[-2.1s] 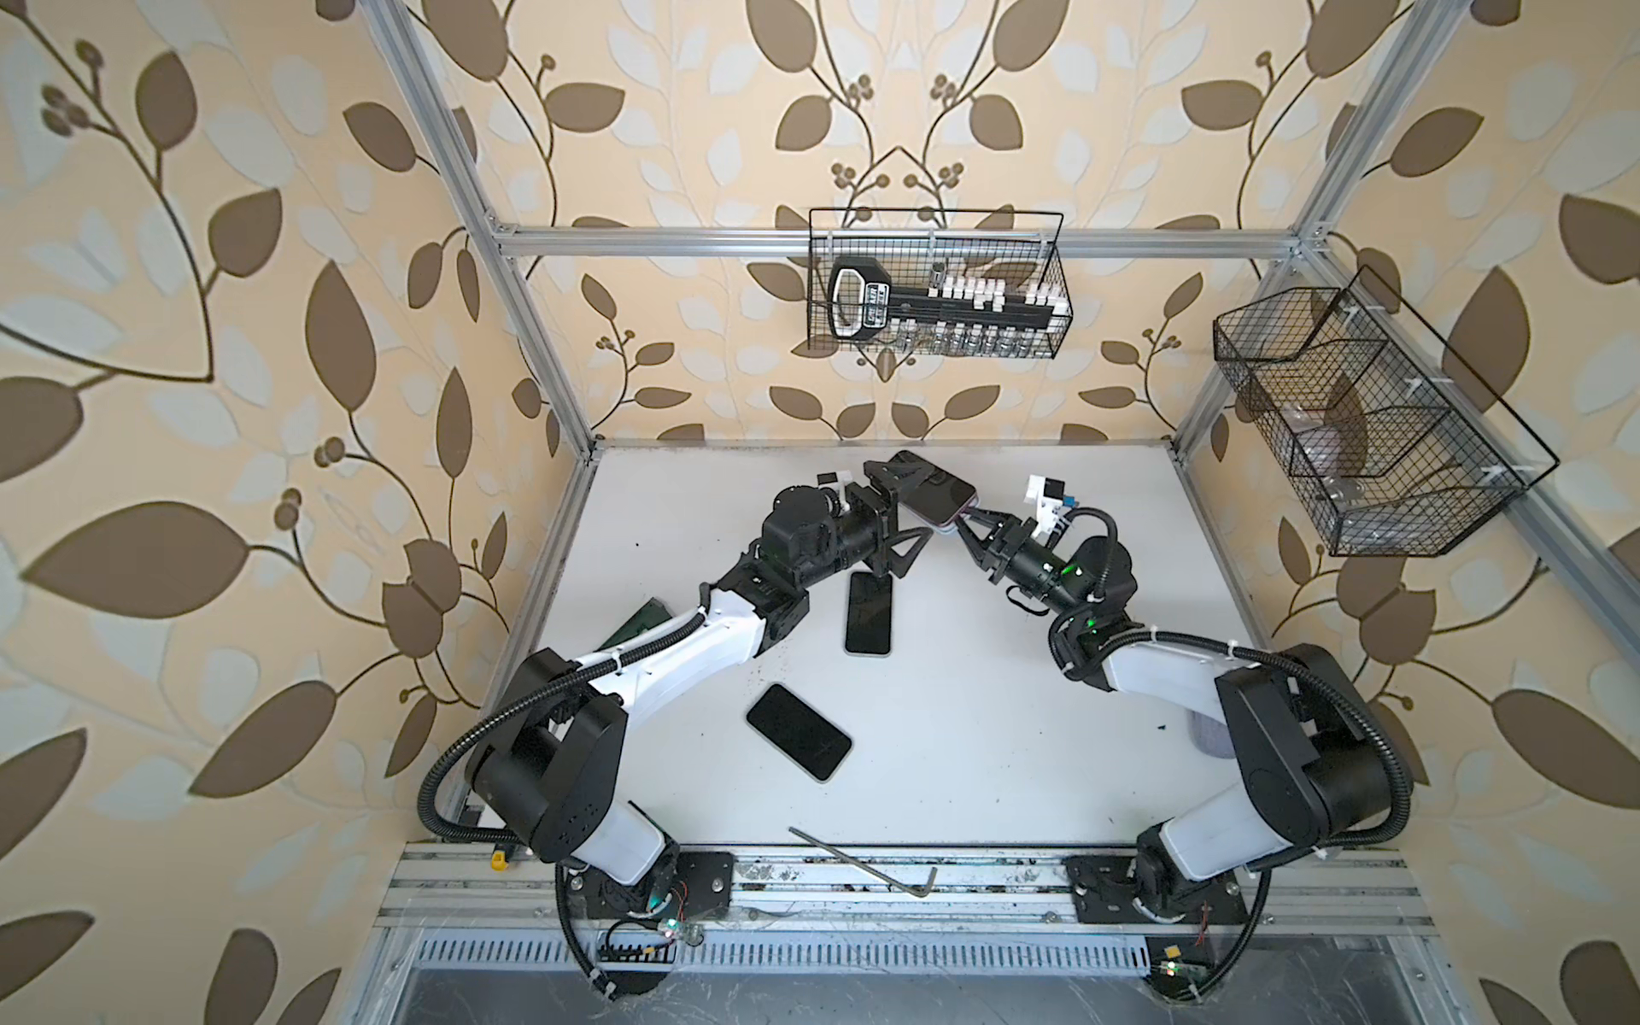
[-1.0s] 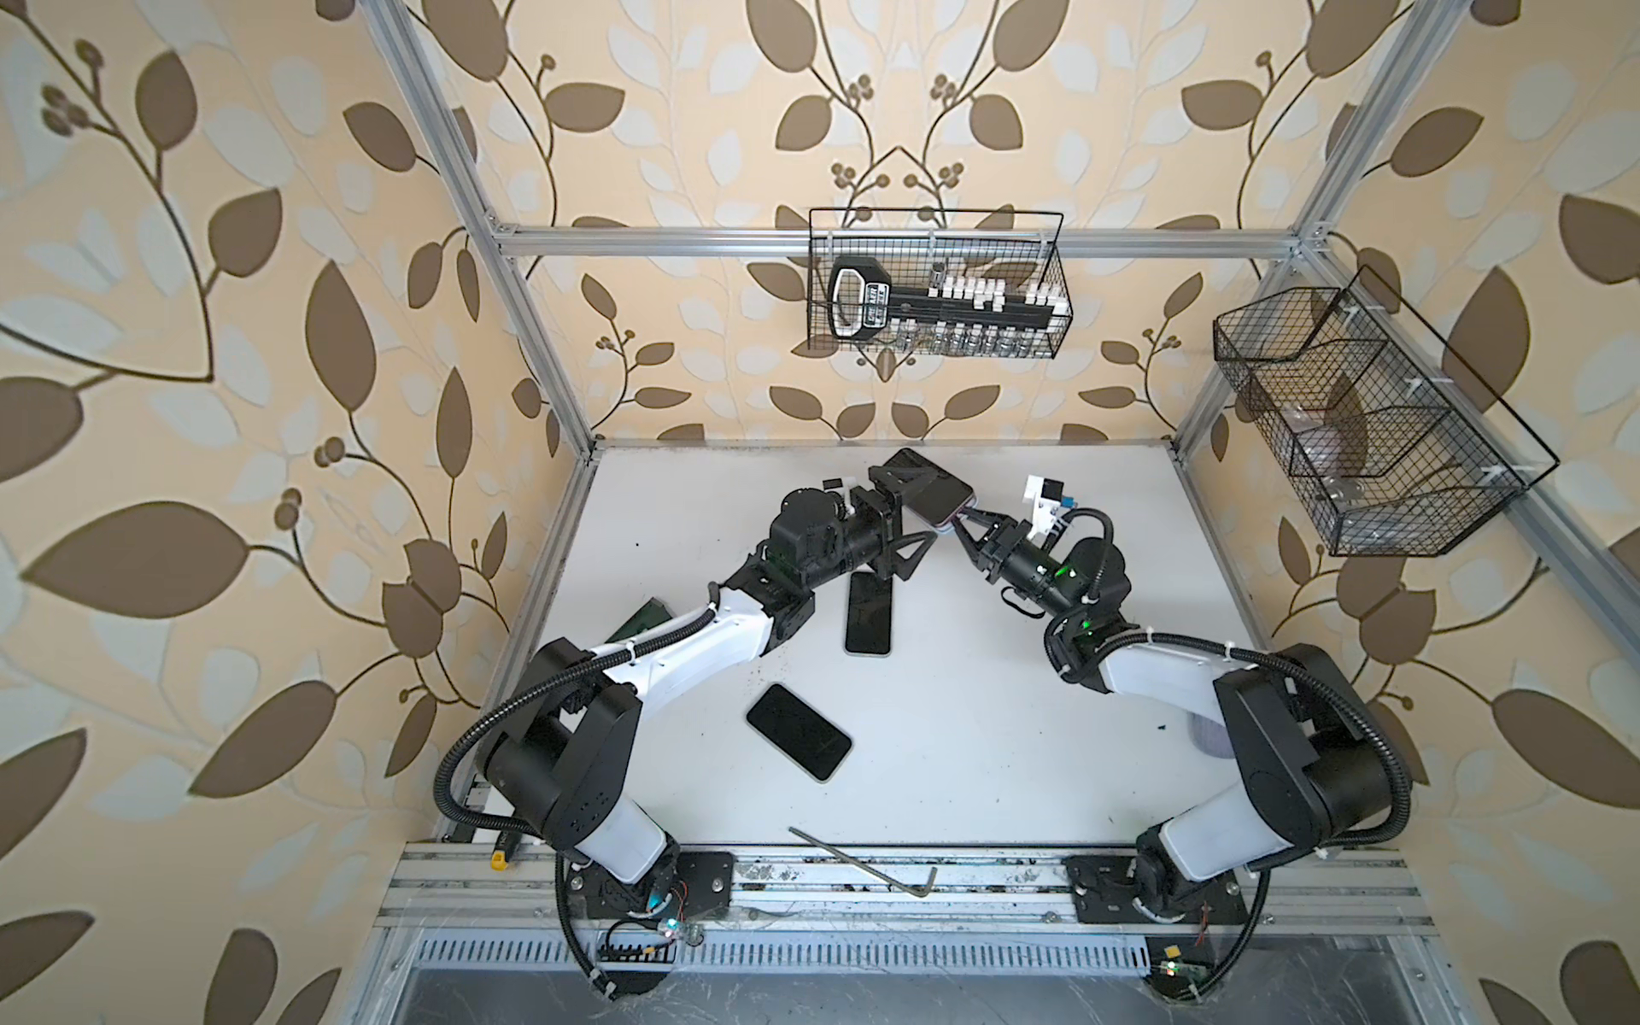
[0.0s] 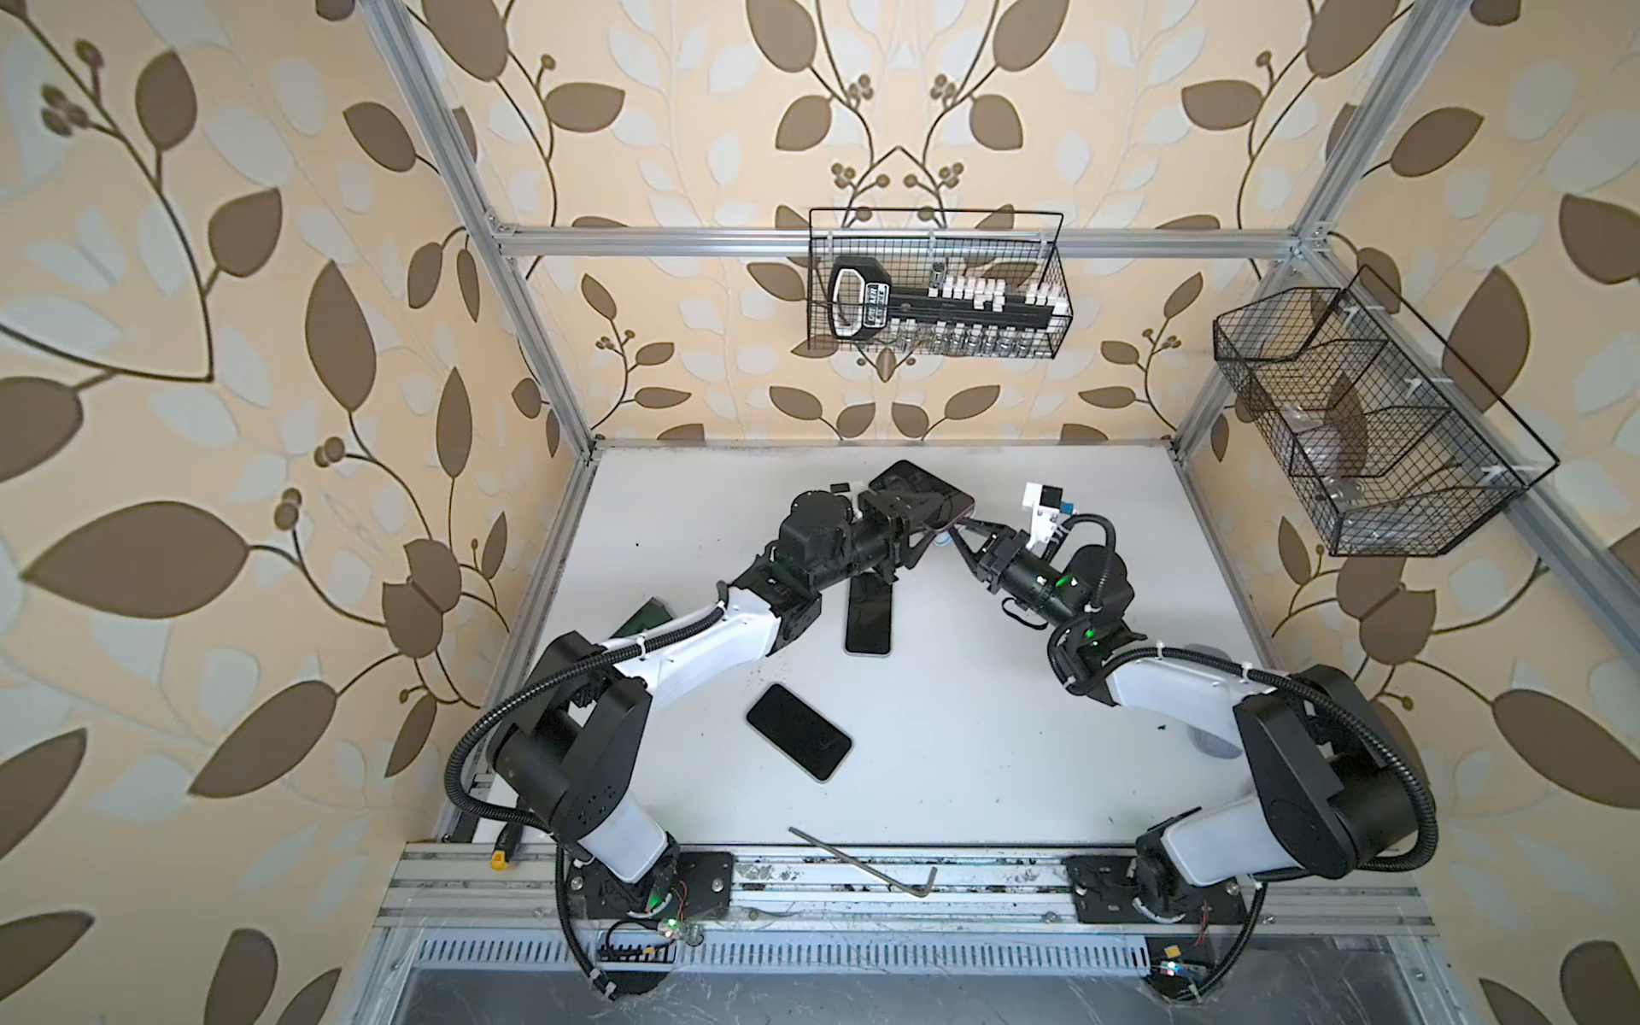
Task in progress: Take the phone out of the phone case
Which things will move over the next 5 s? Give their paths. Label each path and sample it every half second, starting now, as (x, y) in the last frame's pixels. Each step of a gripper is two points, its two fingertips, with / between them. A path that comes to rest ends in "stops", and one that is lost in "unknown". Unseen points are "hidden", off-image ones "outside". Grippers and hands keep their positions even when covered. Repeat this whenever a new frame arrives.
black phone with pink edges: (920, 497) (933, 482) (946, 467) (946, 429) (933, 435) (918, 453) (902, 461) (889, 462) (893, 469) (909, 482) (936, 530)
light blue phone case: (922, 505) (931, 501) (939, 498) (963, 511) (994, 530) (1026, 550) (1052, 559) (1087, 562) (1089, 574) stops
left gripper: (940, 497)/(935, 523) (950, 488)/(946, 510) (959, 478)/(956, 497) (959, 452)/(954, 466) (946, 458)/(942, 471) (931, 474)/(928, 486) (916, 482)/(914, 495) (903, 483)/(899, 498) (907, 490)/(902, 503) (917, 507)/(913, 518) (938, 552)/(935, 562)
right gripper: (956, 520)/(948, 530) (958, 516)/(952, 525) (960, 511)/(955, 519) (981, 528)/(976, 536) (1009, 547)/(1004, 556) (1037, 565)/(1032, 575) (1058, 575)/(1050, 585) (1089, 579)/(1081, 589) (1101, 585)/(1092, 597) (1107, 575)/(1092, 597) (1098, 579)/(1082, 611)

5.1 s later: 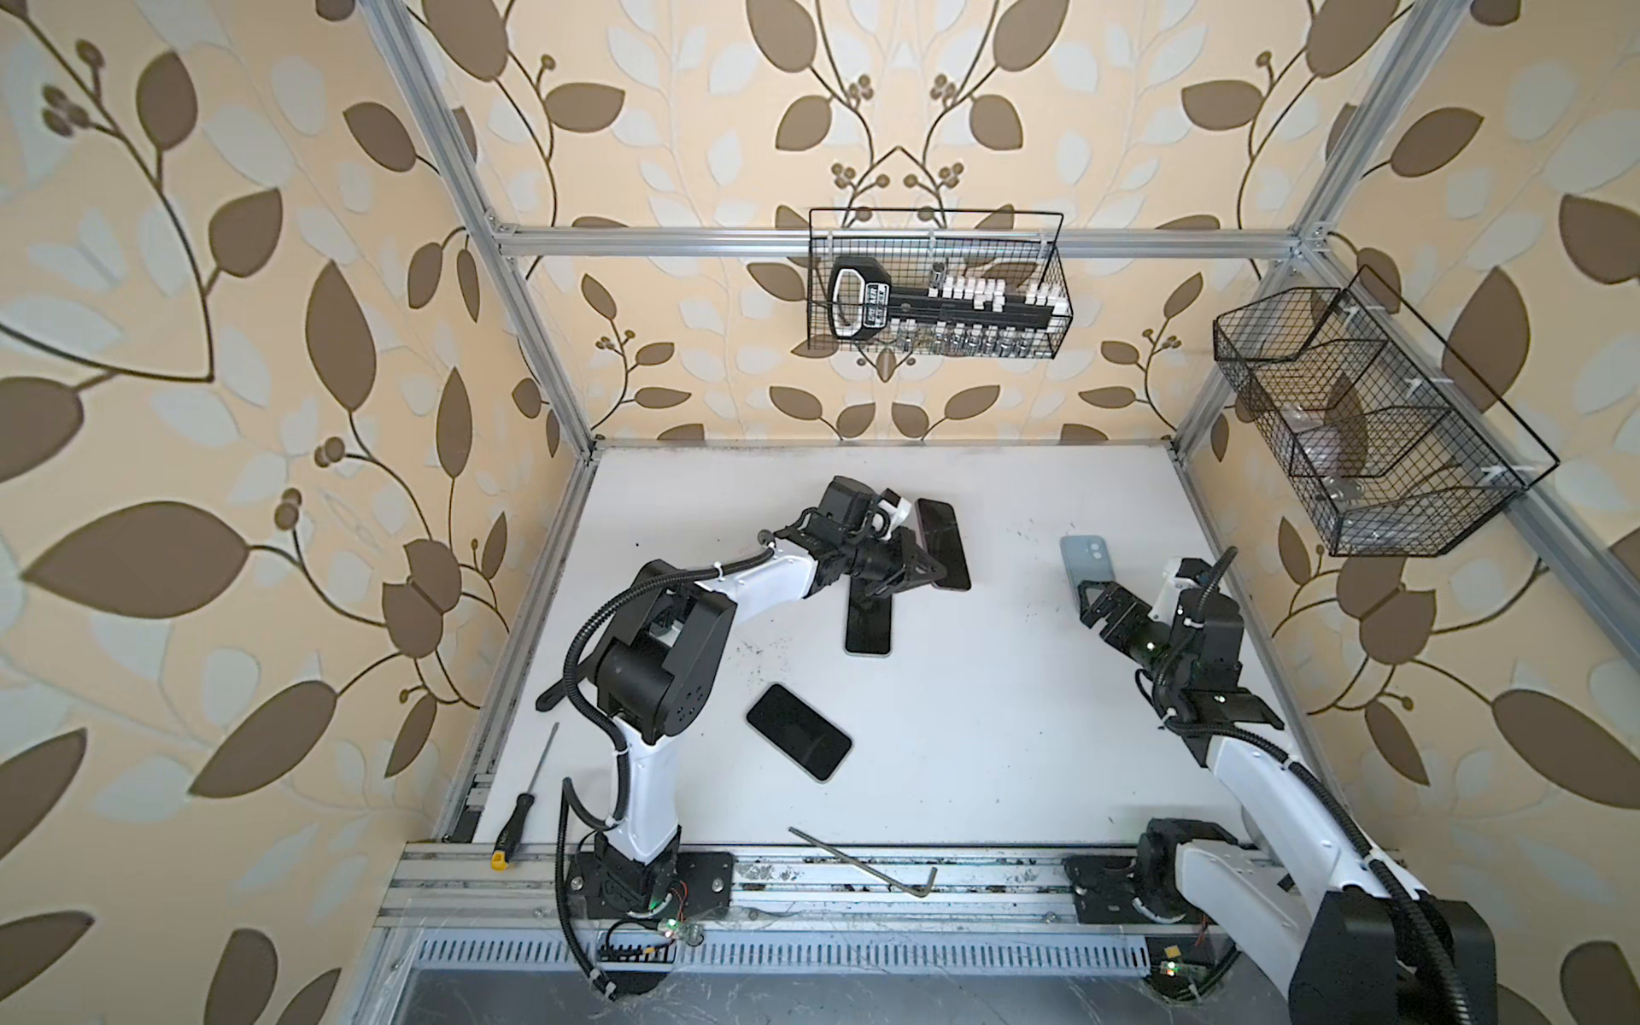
black phone with pink edges: (943, 543) (948, 559) (943, 569) stops
left gripper: (943, 564)/(940, 574) (948, 577)/(943, 587) (946, 587)/(940, 597) (941, 590)/(936, 602) (914, 576)/(913, 590) (854, 536)/(863, 555) (794, 496)/(814, 519) (743, 482)/(769, 509) (702, 510)/(730, 540) (682, 515)/(712, 546) (682, 515)/(715, 543)
right gripper: (1094, 582)/(1079, 615) (1104, 602)/(1097, 638) (1102, 612)/(1099, 648) (1102, 614)/(1099, 650) (1083, 612)/(1079, 649) (1034, 603)/(1028, 645) (985, 595)/(976, 641) (924, 587)/(916, 636) (844, 583)/(840, 631) (820, 600)/(820, 646) (825, 605)/(825, 648)

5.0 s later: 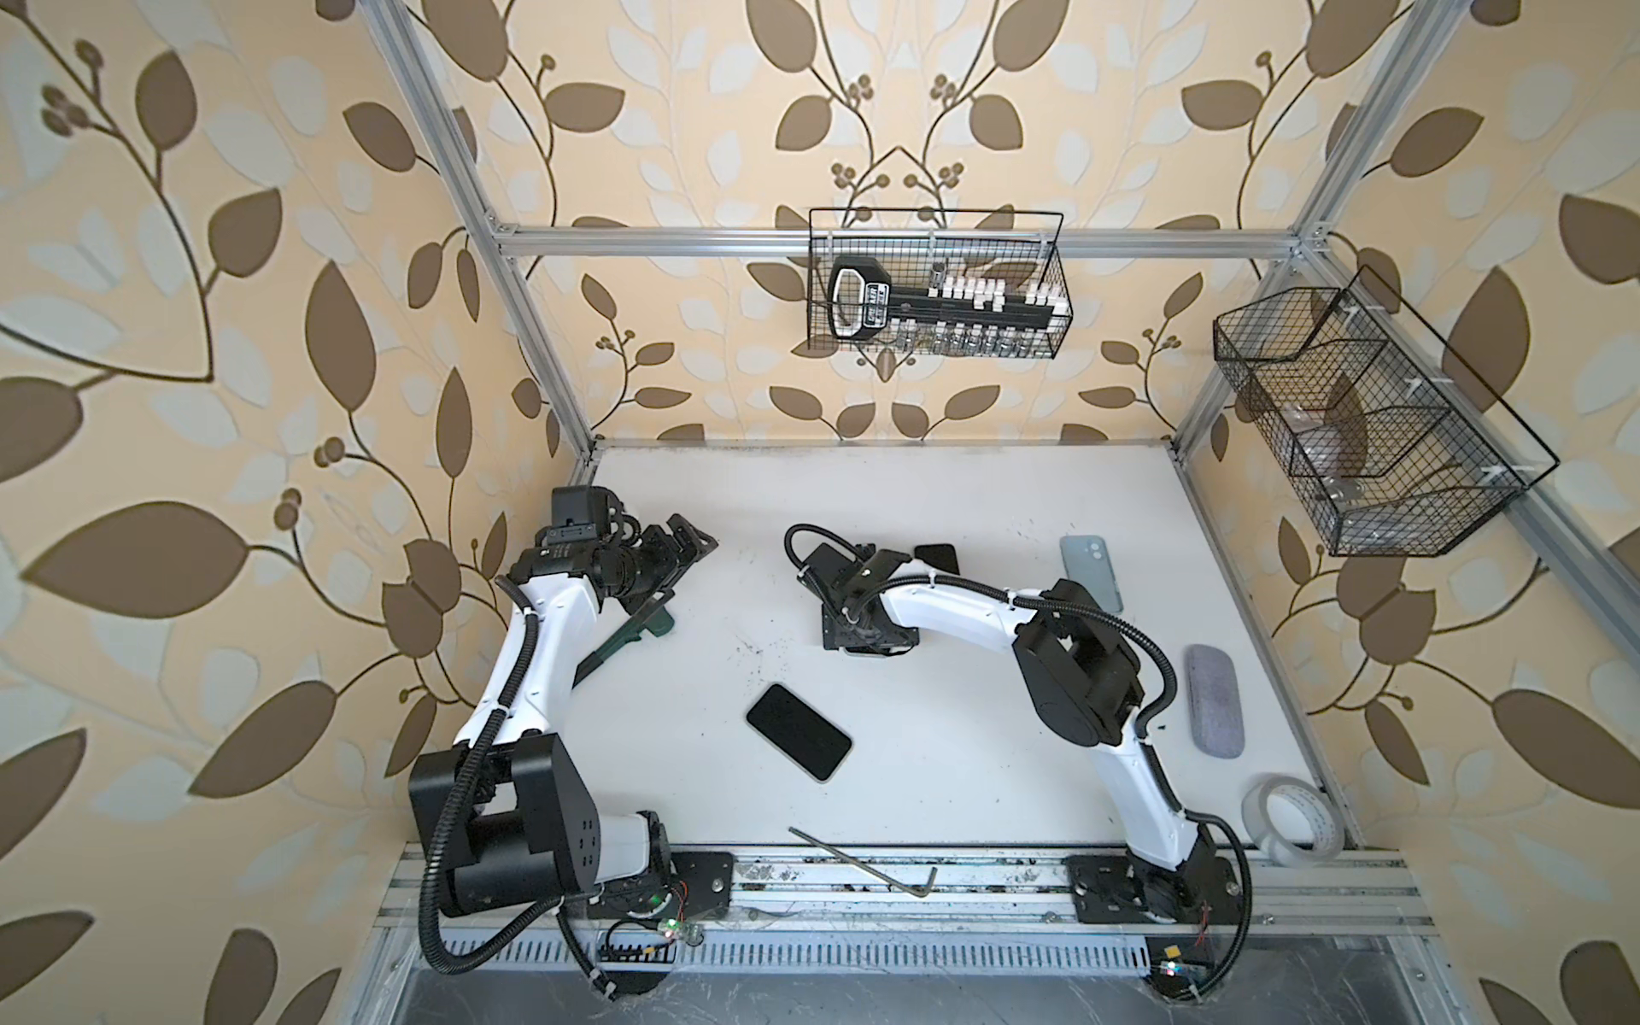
black phone in a pale case: (869, 612) (869, 612) (869, 612) (869, 611) (871, 596) (873, 582) (870, 583) (870, 585) (873, 580) (874, 544) (880, 502)
left gripper: (682, 515)/(715, 543) (682, 515)/(715, 543) (682, 515)/(715, 543) (683, 515)/(716, 543) (755, 537)/(755, 574) (835, 551)/(808, 593) (856, 543)/(838, 577) (861, 551)/(847, 575) (858, 552)/(850, 565) (859, 520)/(851, 534) (864, 481)/(856, 496)
right gripper: (825, 605)/(825, 648) (828, 602)/(828, 646) (828, 600)/(828, 644) (835, 598)/(835, 639) (846, 583)/(846, 623) (852, 570)/(852, 608) (850, 572)/(849, 611) (849, 574)/(848, 612) (855, 568)/(857, 607) (888, 545)/(901, 582) (929, 535)/(949, 564)

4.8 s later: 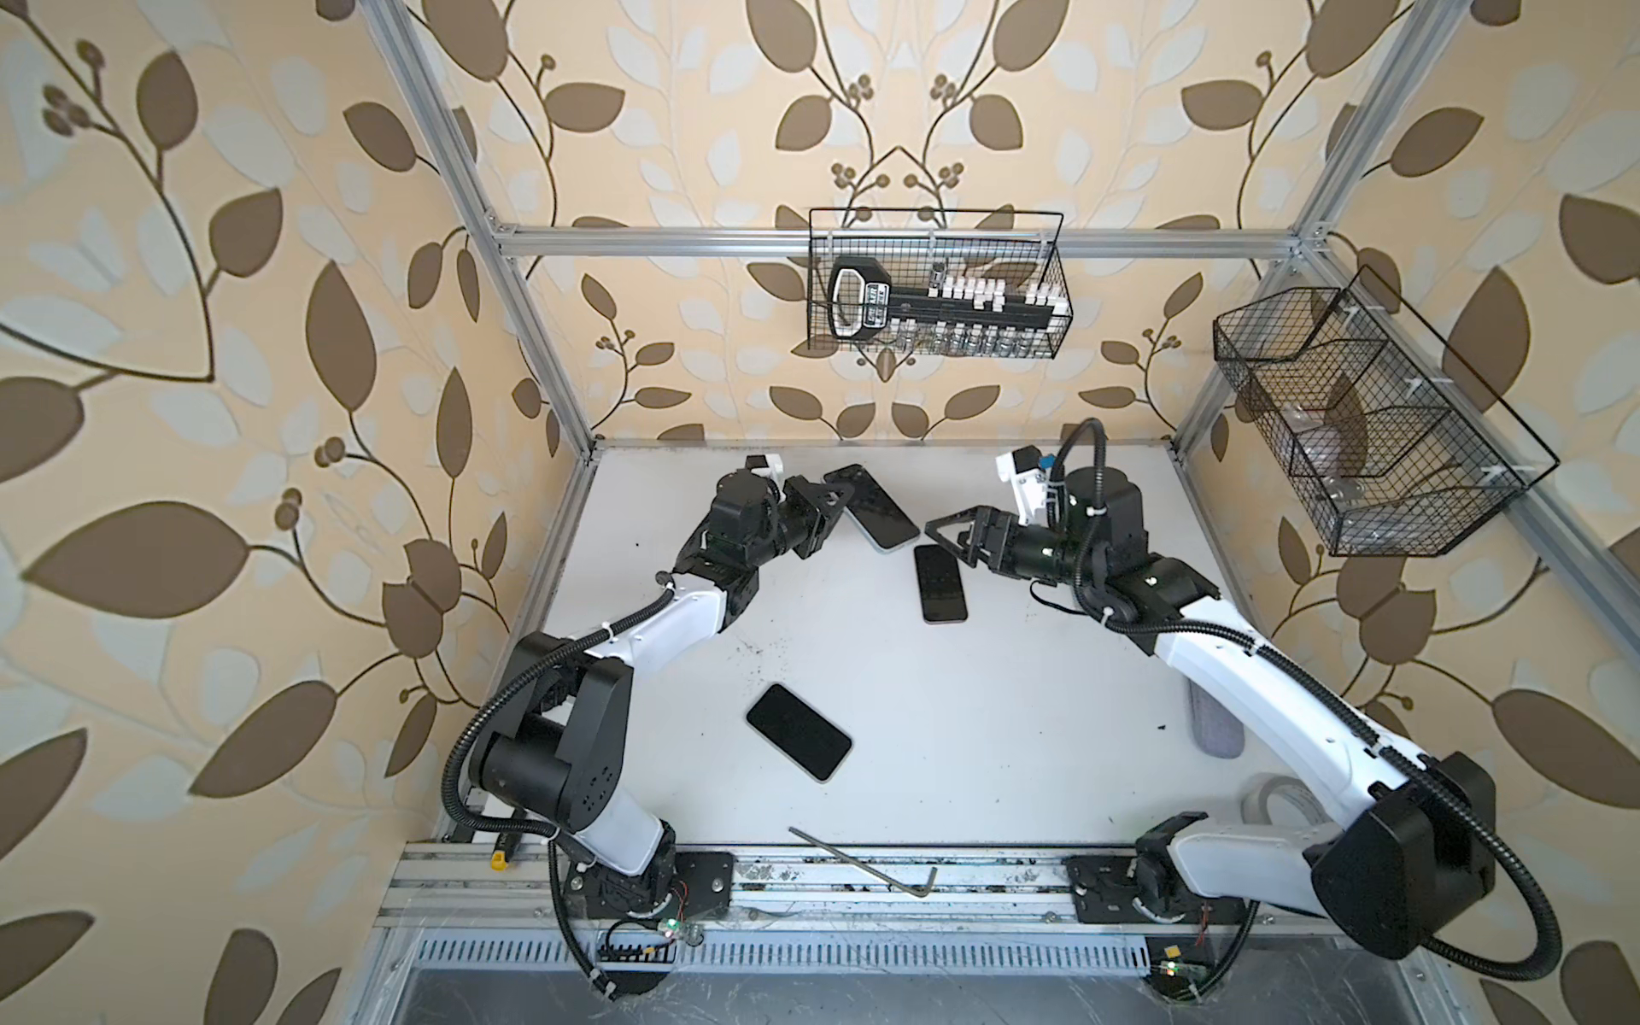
black phone in a pale case: (871, 507) (894, 495) (898, 496) (902, 497) (905, 496) (906, 493) (909, 495) (914, 503) (915, 498) (925, 476) (913, 467)
left gripper: (856, 484)/(848, 500) (876, 477)/(869, 489) (879, 478)/(873, 491) (881, 479)/(876, 492) (884, 479)/(879, 492) (886, 477)/(881, 490) (887, 480)/(881, 493) (890, 489)/(885, 504) (894, 485)/(887, 500) (905, 460)/(898, 472) (906, 436)/(903, 446)
right gripper: (928, 525)/(953, 556) (930, 548)/(943, 577) (920, 546)/(933, 571) (910, 543)/(922, 566) (906, 541)/(919, 563) (903, 541)/(914, 560) (904, 542)/(912, 557) (911, 548)/(917, 561) (922, 563)/(930, 576) (941, 564)/(942, 579) (972, 535)/(956, 560)

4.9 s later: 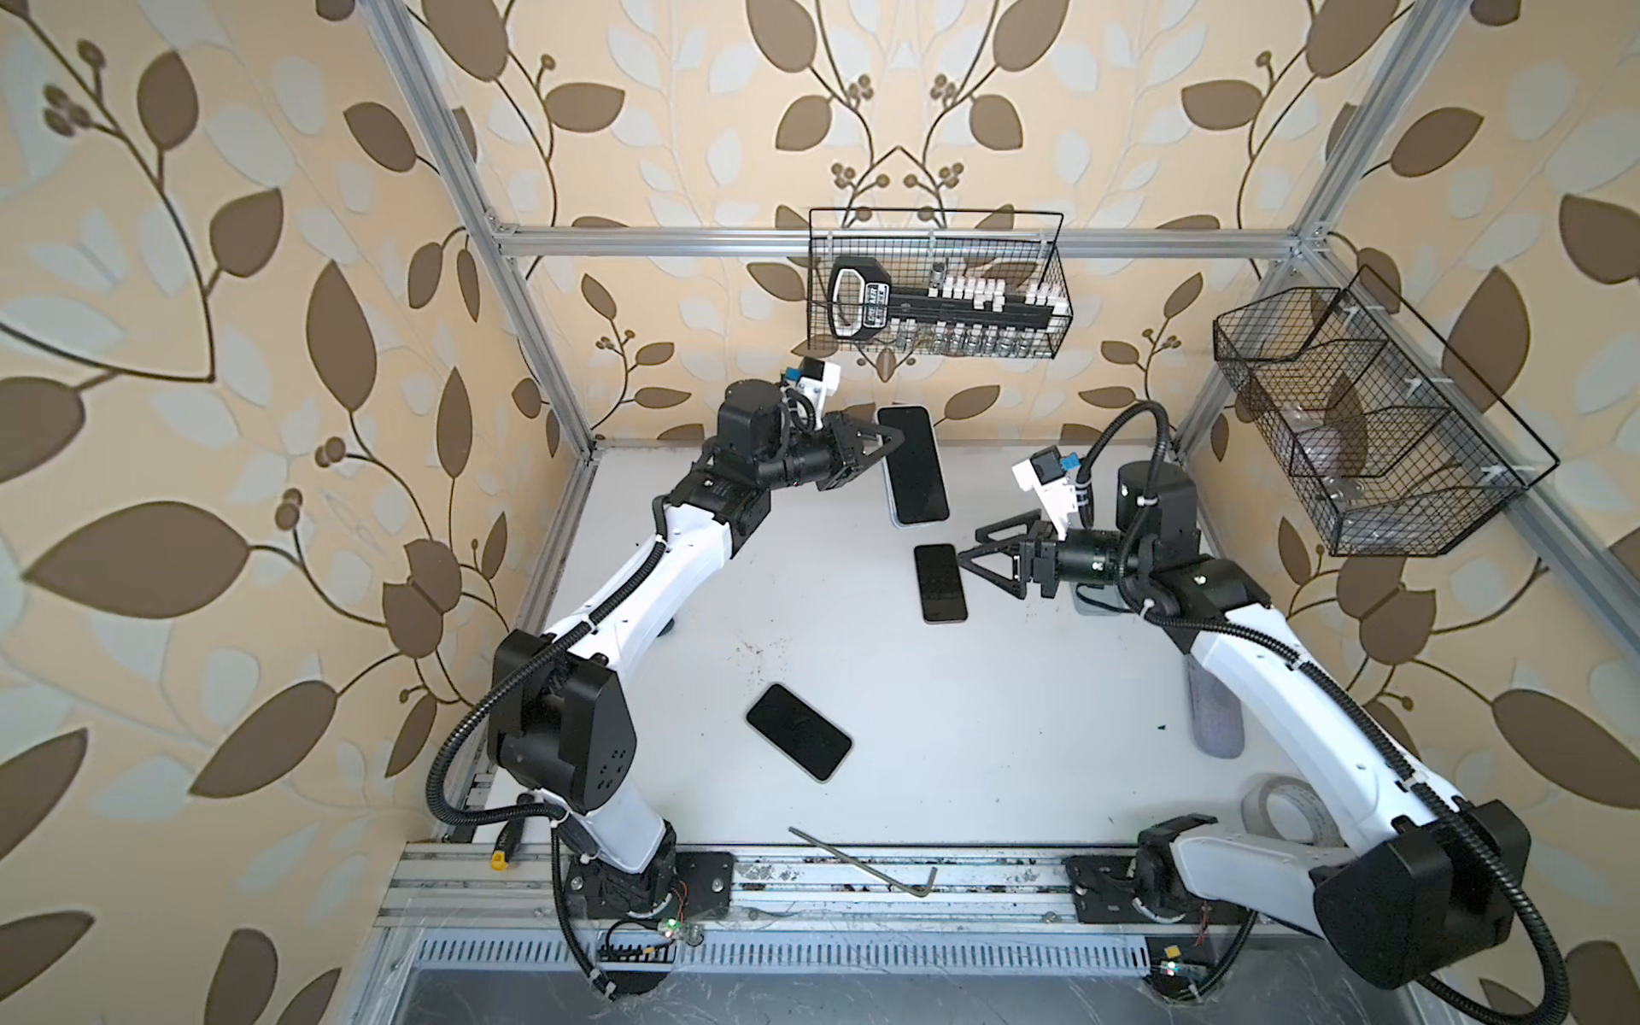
black phone in a pale case: (912, 464) (914, 479) (916, 495) (917, 507) (919, 506) (920, 504) (922, 505) stops
left gripper: (905, 433)/(902, 443) (909, 448)/(907, 458) (914, 462)/(911, 473) (917, 474)/(915, 484) (919, 473)/(916, 483) stops
right gripper: (976, 533)/(958, 559) (957, 545)/(945, 567) (938, 557)/(931, 575) (922, 566)/(920, 582) (925, 568)/(923, 583) (929, 569)/(926, 584) stops

